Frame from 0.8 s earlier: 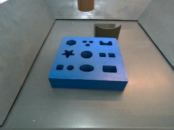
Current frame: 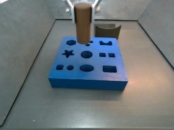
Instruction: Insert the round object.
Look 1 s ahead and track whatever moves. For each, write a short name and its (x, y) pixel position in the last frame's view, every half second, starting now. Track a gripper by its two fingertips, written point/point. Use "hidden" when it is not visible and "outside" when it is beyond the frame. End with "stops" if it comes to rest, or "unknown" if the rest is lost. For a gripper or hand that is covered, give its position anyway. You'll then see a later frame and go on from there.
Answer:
brown cylinder peg: (83, 23) (84, 35) (87, 42)
robot gripper: (74, 23)/(93, 23) (76, 35)/(93, 35) (80, 42)/(95, 42)

